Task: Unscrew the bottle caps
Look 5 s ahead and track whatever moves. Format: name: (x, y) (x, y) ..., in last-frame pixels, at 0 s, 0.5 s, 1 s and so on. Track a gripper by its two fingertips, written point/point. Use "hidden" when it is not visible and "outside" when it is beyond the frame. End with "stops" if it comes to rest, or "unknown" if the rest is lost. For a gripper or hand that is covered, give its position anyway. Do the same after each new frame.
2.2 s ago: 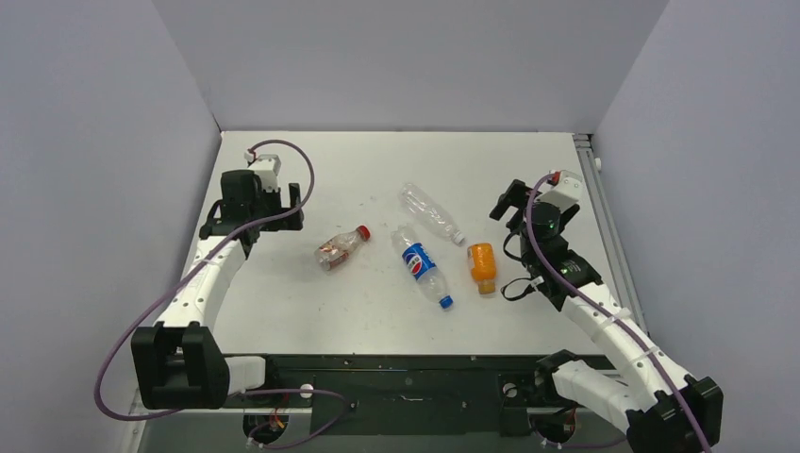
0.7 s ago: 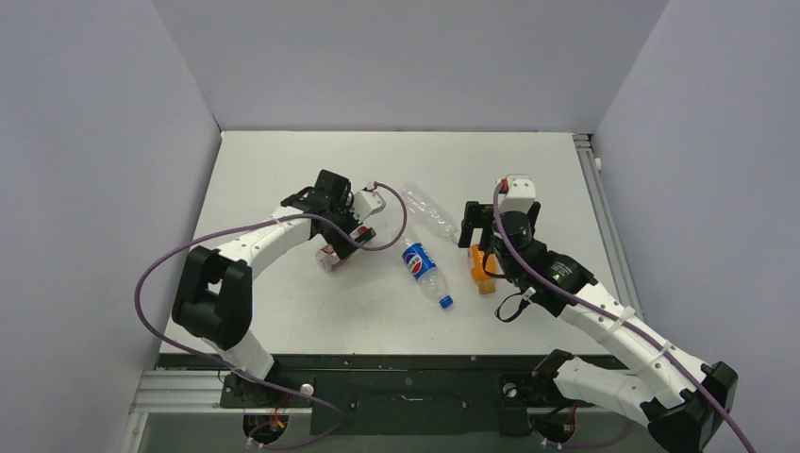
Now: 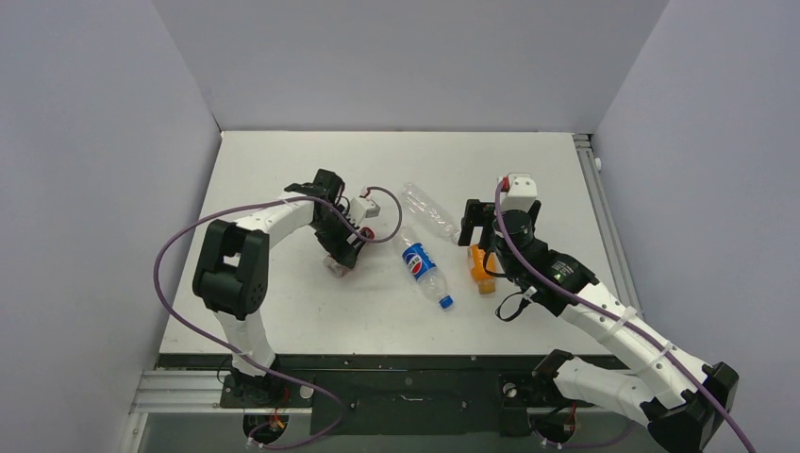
small clear bottle with red label: (346, 253) (355, 246) (365, 197) (379, 213) (375, 215) (368, 223) (371, 230) (368, 227) stops
red bottle cap: (366, 234) (376, 235) (385, 170) (400, 184) (397, 180) (387, 188) (385, 193) (383, 190) (376, 183) hidden hidden
robot's left gripper: (339, 251)/(353, 266) (347, 264)/(356, 275) (355, 206)/(365, 224) (376, 219)/(383, 240) (375, 218)/(383, 241) (377, 207)/(392, 246) (384, 219)/(391, 239) (381, 217)/(389, 237) (375, 203)/(386, 224) (377, 206)/(388, 228) (378, 211)/(388, 232)
robot's right gripper: (462, 220)/(498, 222) (460, 219)/(495, 220) (440, 191)/(473, 196) (399, 185)/(424, 181) (386, 186)/(404, 183) (375, 192)/(387, 190) (374, 197)/(385, 192) (369, 189)/(389, 183) (362, 187)/(386, 182) (358, 189)/(380, 185) (361, 188)/(377, 185)

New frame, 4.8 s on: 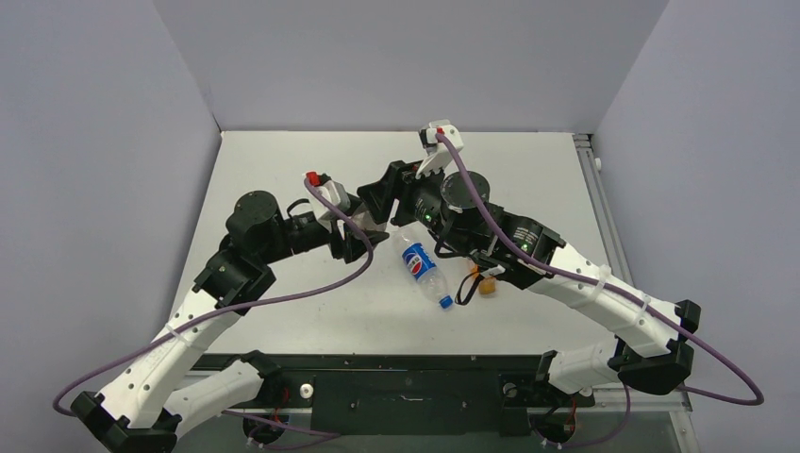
small clear bottle with red label: (364, 222) (365, 223) (375, 238) (374, 242) (372, 221) (367, 215) (365, 213) (371, 248) (372, 238) (369, 223) (369, 226)
red bottle cap: hidden hidden (389, 195) (387, 204) (383, 187) (381, 177) (379, 174) (379, 207) (381, 198) (379, 184) (379, 187)
robot's left gripper: (378, 209)/(388, 231) (378, 211)/(388, 232) (392, 225)/(395, 248) (397, 238)/(395, 261) (381, 199)/(391, 221) (379, 198)/(389, 219) (379, 198)/(389, 220) (395, 237)/(392, 262) (395, 227)/(397, 251) (383, 207)/(391, 230) (384, 209)/(392, 232)
robot's right gripper: (360, 189)/(378, 185) (362, 188)/(375, 185) (366, 200)/(375, 192) (371, 202)/(392, 175) (362, 179)/(394, 166) (366, 181)/(379, 176) (364, 181)/(377, 175) (364, 220)/(370, 206) (366, 204)/(395, 178) (361, 189)/(375, 181) (361, 189)/(375, 181)

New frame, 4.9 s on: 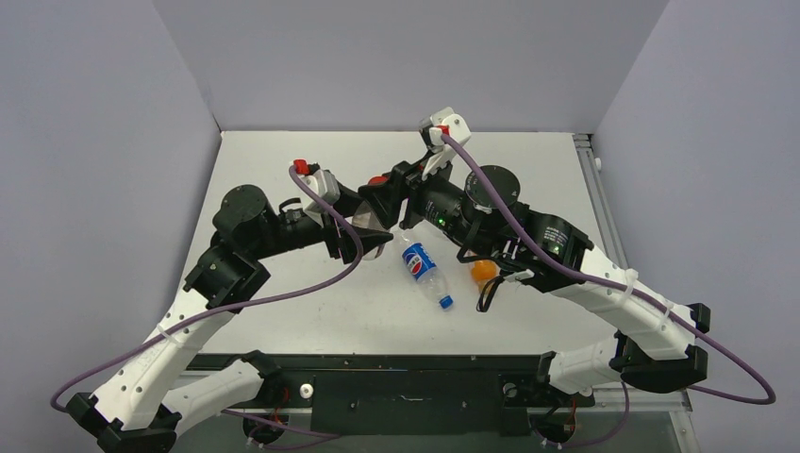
small clear bottle with red label: (369, 224) (373, 237) (375, 249) (375, 233) (370, 219) (371, 229) (372, 249) (371, 242) (368, 233) (370, 235) (373, 247)
red bottle cap: (379, 185) (381, 199) (385, 212) (384, 197) (382, 179) (384, 189) (385, 208) (383, 201) (380, 193) (385, 194) hidden
robot's left gripper: (384, 209)/(392, 232) (388, 220)/(393, 243) (394, 255)/(387, 280) (392, 219)/(396, 244) (387, 202)/(394, 227) (385, 208)/(392, 232) (391, 238)/(390, 263) (388, 224)/(391, 249) (382, 213)/(389, 237) (384, 217)/(390, 242) (390, 238)/(391, 262)
robot's right gripper: (360, 189)/(376, 180) (360, 200)/(371, 190) (371, 238)/(373, 222) (380, 199)/(403, 170) (359, 190)/(375, 179) (360, 196)/(371, 187) (360, 227)/(365, 213) (360, 201)/(386, 173) (354, 192)/(372, 179) (367, 194)/(376, 183) (417, 163)/(427, 156)

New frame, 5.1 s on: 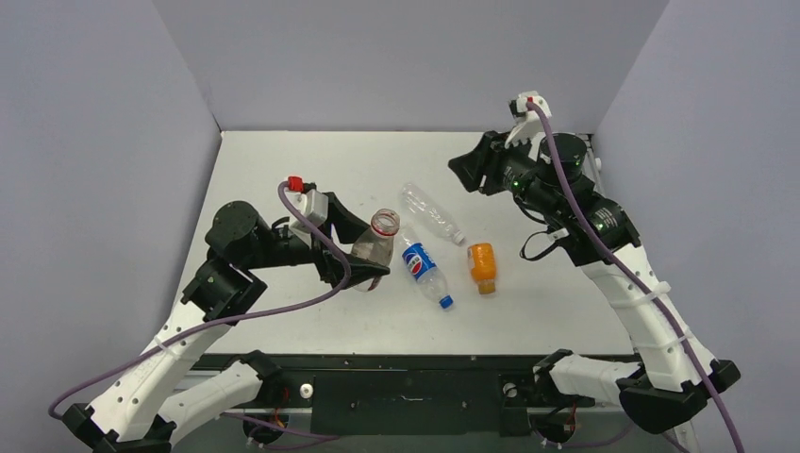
small clear bottle with red label: (374, 250) (368, 255) (365, 252) (364, 252) (364, 243) (365, 239) (368, 234) (371, 214) (363, 222) stops
robot's left gripper: (388, 242)/(389, 266) (380, 245)/(383, 270) (377, 241)/(381, 265) (375, 241)/(380, 264) (373, 232)/(380, 254) (373, 230)/(381, 251) (361, 218)/(381, 255) (313, 225)/(344, 256) (306, 239)/(335, 275) stops
robot's right gripper: (450, 162)/(461, 160) (505, 231)/(516, 236) (502, 232)/(512, 237) (490, 214)/(516, 226) (406, 172)/(434, 166) (349, 214)/(365, 199) (358, 209)/(368, 202) (354, 189)/(365, 183) (346, 194)/(357, 190) (350, 209)/(361, 205) (344, 217)/(370, 208)

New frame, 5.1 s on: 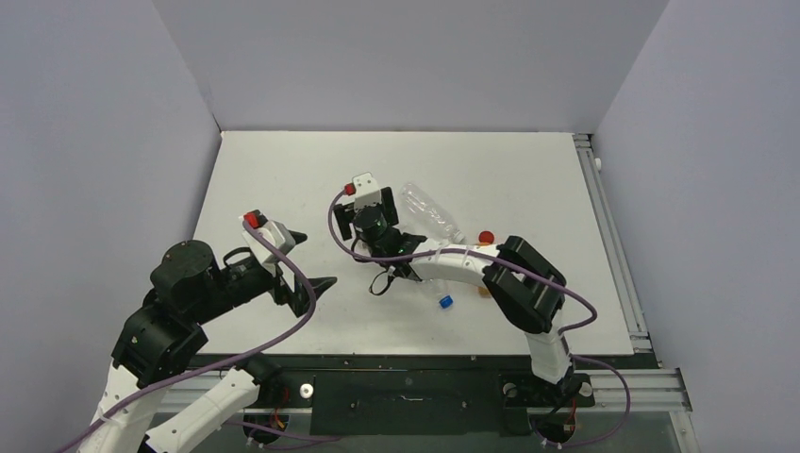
Pepsi bottle with blue cap: (421, 265) (421, 265) (421, 265) (413, 257) (392, 234) (372, 228) (356, 244) (358, 230) (364, 216) (361, 206) (357, 199)
robot's left gripper: (309, 238)/(336, 276) (315, 233)/(341, 272) (332, 237)/(352, 279) (339, 234)/(354, 281) (362, 235)/(361, 282) (378, 249)/(371, 266) (385, 244)/(378, 254) (373, 221)/(375, 234) (366, 201)/(377, 216) (364, 197)/(377, 212) (360, 188)/(373, 201)
robot's right gripper: (344, 214)/(372, 205) (388, 214)/(420, 210) (410, 268)/(440, 263) (415, 283)/(433, 280) (402, 244)/(422, 239) (374, 265)/(391, 253) (365, 276)/(382, 263) (367, 232)/(398, 213) (377, 174)/(406, 165) (378, 162)/(397, 159) (371, 159)/(381, 158)

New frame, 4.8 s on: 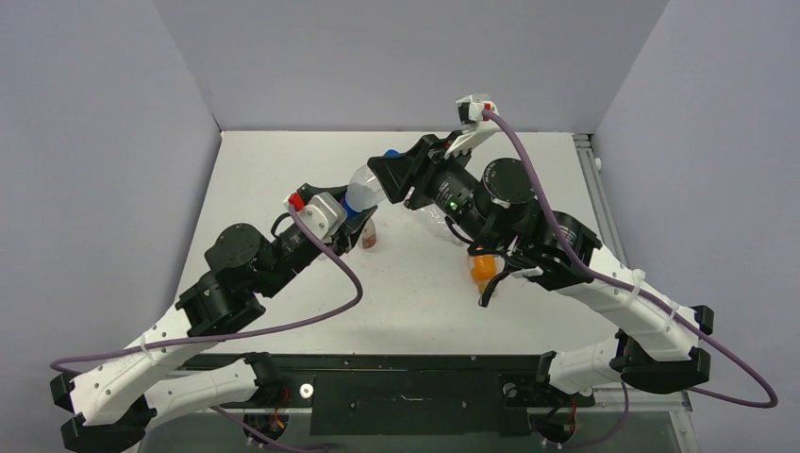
Pepsi bottle with blue cap: (358, 199) (356, 199) (360, 207) (365, 216) (362, 209) (360, 204) (364, 209) (366, 227) (361, 206) (359, 197) (366, 209)
robot's left gripper: (360, 189)/(373, 202) (365, 188)/(377, 202) (380, 206)/(385, 225) (385, 211)/(392, 227) (374, 200)/(383, 216) (374, 196)/(383, 211) (380, 198)/(387, 214) (385, 221)/(387, 239) (375, 194)/(383, 209) (370, 189)/(379, 203) (379, 195)/(385, 208)
robot's right gripper: (370, 161)/(382, 160) (369, 156)/(378, 153) (372, 180)/(375, 168) (367, 161)/(392, 133) (371, 153)/(391, 144) (371, 148)/(379, 144) (368, 151)/(372, 144) (370, 189)/(369, 160) (359, 144)/(384, 124) (362, 142)/(373, 136) (362, 147)/(368, 141)

